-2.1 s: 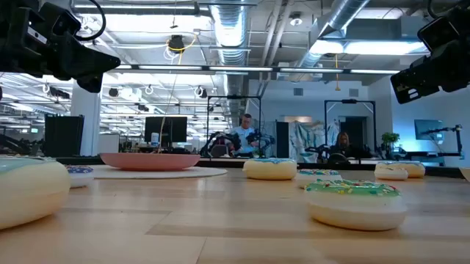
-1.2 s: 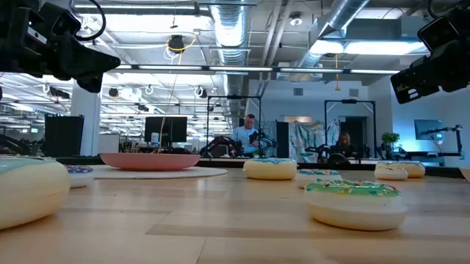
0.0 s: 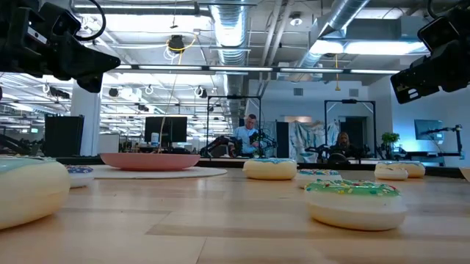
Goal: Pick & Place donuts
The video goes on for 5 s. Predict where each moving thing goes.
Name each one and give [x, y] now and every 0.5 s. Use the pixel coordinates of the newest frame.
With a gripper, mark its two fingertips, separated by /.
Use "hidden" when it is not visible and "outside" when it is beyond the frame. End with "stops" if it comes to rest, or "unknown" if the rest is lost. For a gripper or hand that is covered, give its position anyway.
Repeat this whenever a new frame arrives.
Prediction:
robot's right gripper: [400, 82]/[399, 82] [400, 82]/[399, 82] [400, 82]/[399, 82] [394, 78]/[393, 78] [361, 59]/[360, 63] [346, 74]/[358, 79] [387, 106]/[399, 105] [401, 142]/[413, 141] [403, 159]/[415, 157] [397, 169]/[407, 168] [394, 166]/[408, 164]

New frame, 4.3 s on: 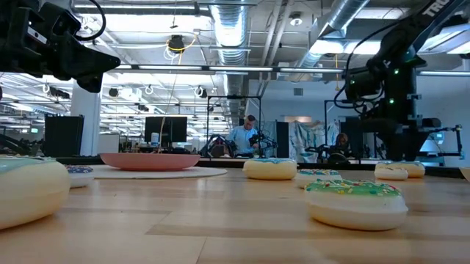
large yellow donut: [400, 169] [398, 169] [396, 169] [394, 169] [394, 169] [393, 169] [392, 142] [427, 105] hidden hidden hidden
robot's right gripper: [399, 166]/[410, 165] [393, 167]/[405, 166] [393, 166]/[407, 165] [392, 166]/[406, 165] [396, 166]/[404, 165] [396, 166]/[402, 165] [391, 138]/[398, 140] [426, 102]/[432, 109] outside outside outside

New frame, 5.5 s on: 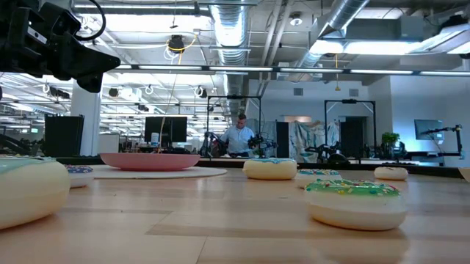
robot's left gripper: [119, 64]/[119, 64] [119, 64]/[119, 64] [119, 64]/[119, 64] [119, 64]/[119, 64] [119, 64]/[119, 64] [119, 64]/[119, 64] [121, 60]/[121, 60] [144, 62]/[144, 62] [134, 84]/[134, 84] [140, 90]/[145, 85] [136, 90]/[155, 81]
robot's right gripper: outside outside outside [361, 56]/[369, 68] [334, 115]/[341, 115] [324, 125]/[326, 126] [326, 122]/[327, 123] [333, 127]/[333, 130] [318, 112]/[317, 114] [320, 112]/[319, 115] [330, 127]/[329, 129]

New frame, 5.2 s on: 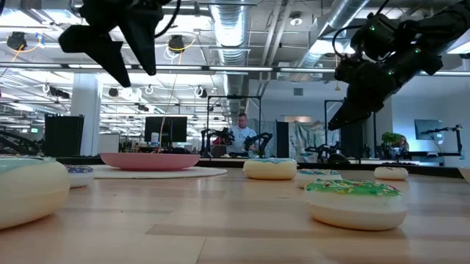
robot's left gripper: [129, 87]/[151, 76] [84, 114]/[113, 107] [71, 145]/[99, 142] [63, 145]/[95, 144] [56, 162]/[93, 167] [45, 185]/[82, 197] [50, 184]/[85, 195] [51, 185]/[83, 195] [51, 185]/[82, 195] [49, 185]/[80, 196] [46, 186]/[77, 197]

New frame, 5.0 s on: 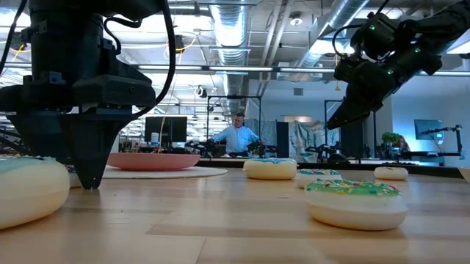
small purple sprinkled donut: [70, 176] [70, 176] [72, 176] [72, 176] [109, 164] [155, 149] [192, 137] hidden hidden hidden hidden
robot's left gripper: [46, 186]/[77, 197] [46, 186]/[77, 197] [48, 188]/[71, 196] [50, 188]/[72, 196] [115, 146]/[132, 151] [169, 126]/[178, 132] [182, 149]/[193, 152] [177, 162]/[189, 164] [171, 160]/[186, 165] [179, 108]/[195, 109] [176, 51]/[192, 47]

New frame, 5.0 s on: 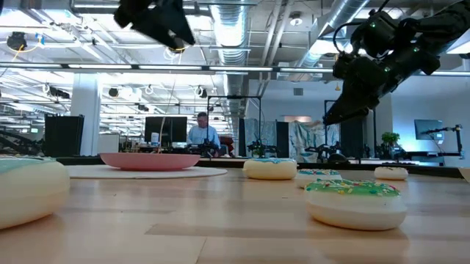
robot's left gripper: [176, 51]/[192, 47] [178, 80]/[181, 75] [176, 115]/[176, 115] [185, 81]/[185, 81] [172, 66]/[172, 66] [170, 75]/[169, 75] stops
robot's right gripper: [323, 120]/[323, 123] [316, 111]/[316, 114] [290, 97]/[292, 100] [272, 122]/[279, 122] [285, 152]/[298, 154] [282, 154]/[295, 155] [281, 154]/[295, 155] [279, 153]/[292, 155] [273, 150]/[287, 153] [273, 150]/[287, 153] [282, 164]/[296, 165]

